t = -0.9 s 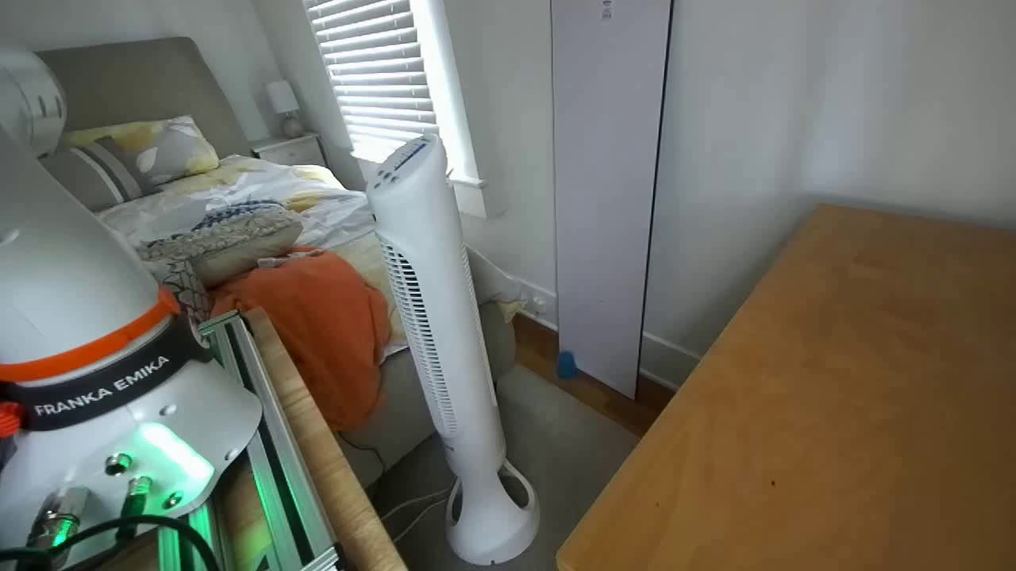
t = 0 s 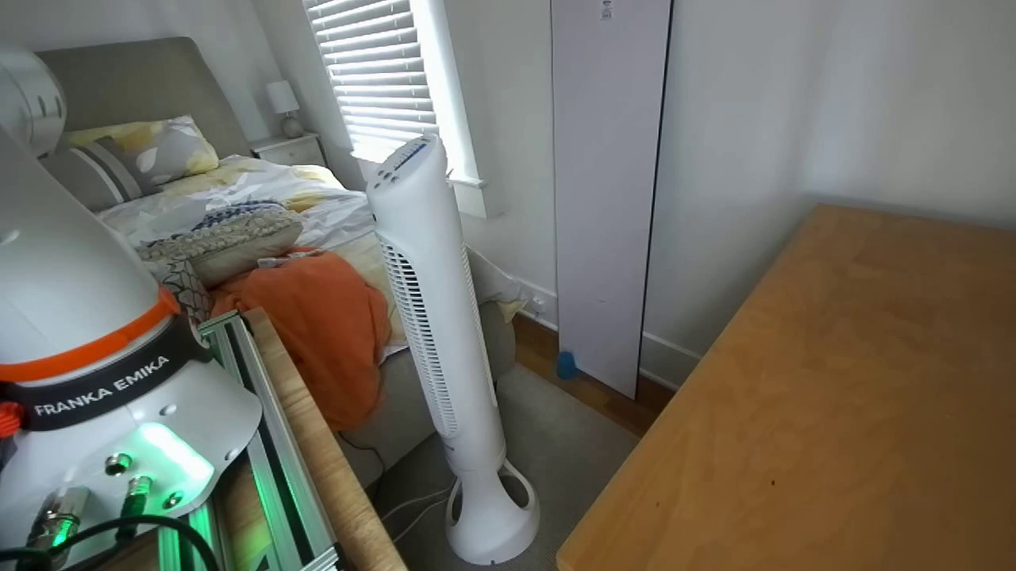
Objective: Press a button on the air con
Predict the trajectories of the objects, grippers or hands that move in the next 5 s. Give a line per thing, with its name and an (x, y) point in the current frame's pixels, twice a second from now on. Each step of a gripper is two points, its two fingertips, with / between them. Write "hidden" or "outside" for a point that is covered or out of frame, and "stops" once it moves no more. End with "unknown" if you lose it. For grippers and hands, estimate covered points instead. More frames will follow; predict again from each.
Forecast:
gripper: outside outside/(395, 16) (396, 76)/(339, 74) (364, 129)/(325, 126) (364, 156)/(362, 156) (366, 158)/(365, 157) (357, 172)/(357, 172) (356, 185)/(356, 184) (364, 183)/(363, 183) (367, 185)/(367, 185) (372, 189)/(371, 189)

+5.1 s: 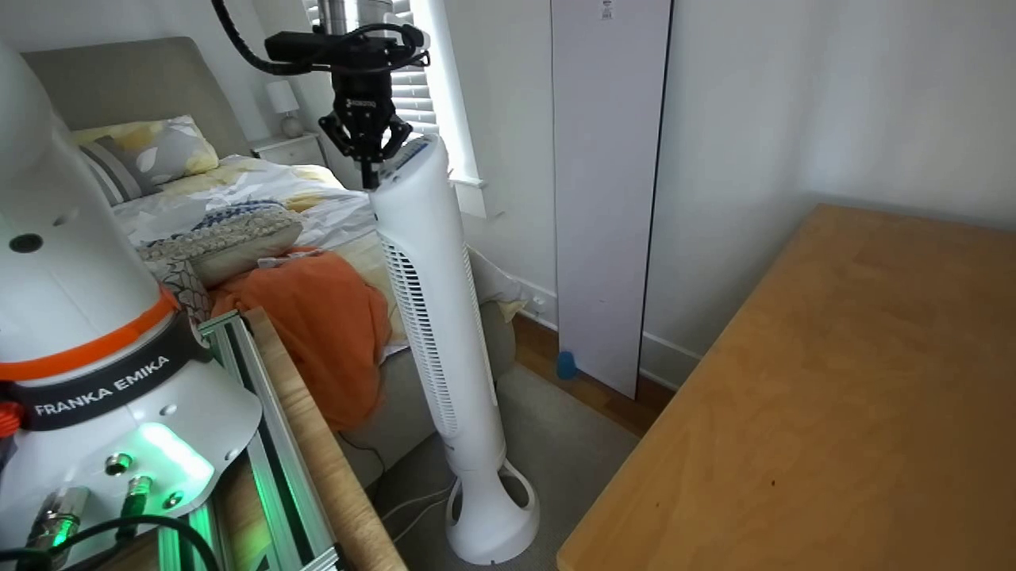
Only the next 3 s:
gripper: (373, 189)/(372, 189) (376, 187)/(375, 187) (376, 187)/(375, 187) (377, 188)/(376, 188) (377, 186)/(376, 186) (362, 169)/(361, 169) (358, 112)/(330, 109)

